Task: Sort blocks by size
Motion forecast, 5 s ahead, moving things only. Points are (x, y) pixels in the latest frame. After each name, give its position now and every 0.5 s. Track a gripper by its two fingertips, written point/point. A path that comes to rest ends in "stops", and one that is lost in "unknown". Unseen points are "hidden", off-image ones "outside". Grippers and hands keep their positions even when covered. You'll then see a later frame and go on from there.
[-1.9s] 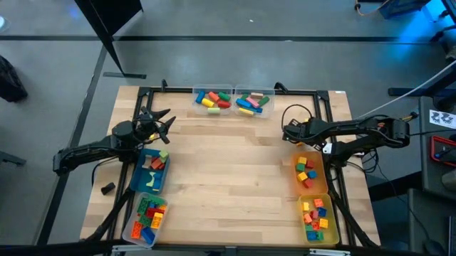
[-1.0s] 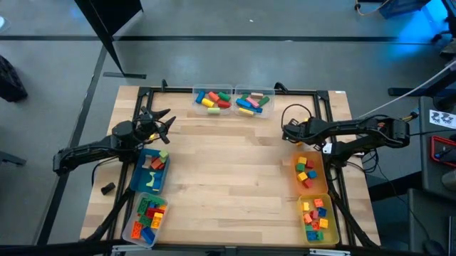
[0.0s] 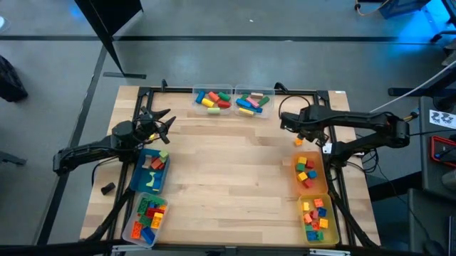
small blue cube: (301, 137) (302, 149) (300, 158) (298, 164) stops
robot's right gripper: (301, 131)/(306, 134) (300, 148)/(306, 151) (299, 151)/(306, 153) (297, 151)/(309, 155) (305, 122)/(316, 129) (315, 120)/(322, 131) (313, 121)/(320, 131) (313, 121)/(320, 130) (312, 118)/(319, 127) (312, 122)/(318, 131) (313, 124)/(317, 129)

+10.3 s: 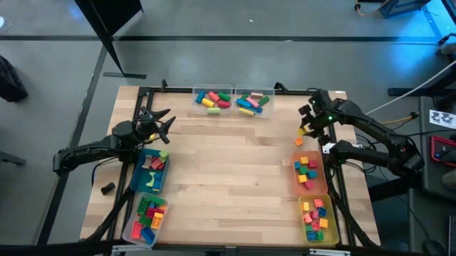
small yellow cube: (301, 132) (293, 139) (298, 153) (302, 161) (305, 163) (306, 166) stops
robot's right gripper: (301, 129)/(304, 135) (292, 136)/(296, 141) (288, 152)/(293, 155) (302, 159)/(308, 161) (301, 157)/(308, 158) (298, 154)/(307, 156) (302, 133)/(310, 135) (303, 128)/(312, 130) (303, 128)/(313, 129) (301, 130)/(310, 129) (301, 131)/(310, 130)

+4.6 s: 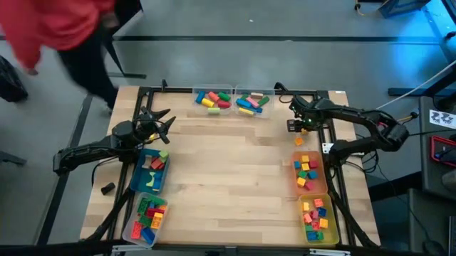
yellow studded brick: (304, 130) (304, 130) (302, 129) (297, 131) (295, 135) hidden hidden hidden (326, 220) stops
robot's right gripper: (299, 130)/(309, 129) (301, 131)/(310, 130) (298, 131)/(302, 131) (292, 128)/(295, 127) (294, 145)/(298, 144) (307, 188)/(312, 186) (317, 218)/(322, 216) (313, 212)/(319, 210) (299, 153)/(306, 152) (299, 130)/(306, 129) (293, 129)/(303, 126)

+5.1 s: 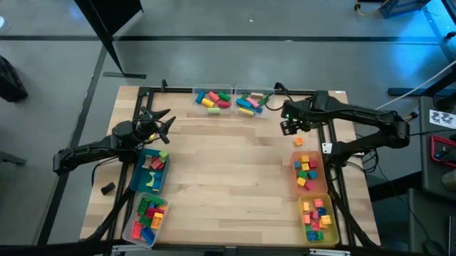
orange-yellow studded brick: (299, 142) (299, 142) (299, 142) (300, 142) hidden hidden hidden hidden hidden hidden (311, 206)
robot's right gripper: (292, 129)/(305, 126) (292, 141)/(305, 138) (294, 142)/(306, 139) (293, 143)/(302, 140) (291, 149)/(297, 148) (287, 146)/(292, 145) (291, 151)/(296, 148) (298, 168)/(303, 164) (312, 199)/(317, 194) (313, 210)/(320, 204) (289, 173)/(294, 167)

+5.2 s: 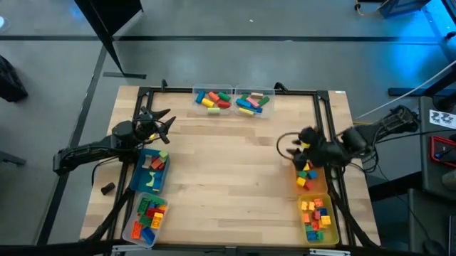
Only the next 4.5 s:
robot's right gripper: (287, 153)/(292, 146) (291, 128)/(296, 119) (270, 131)/(272, 122) (273, 137)/(274, 128) (279, 138)/(281, 130) (284, 137)/(286, 128) stops

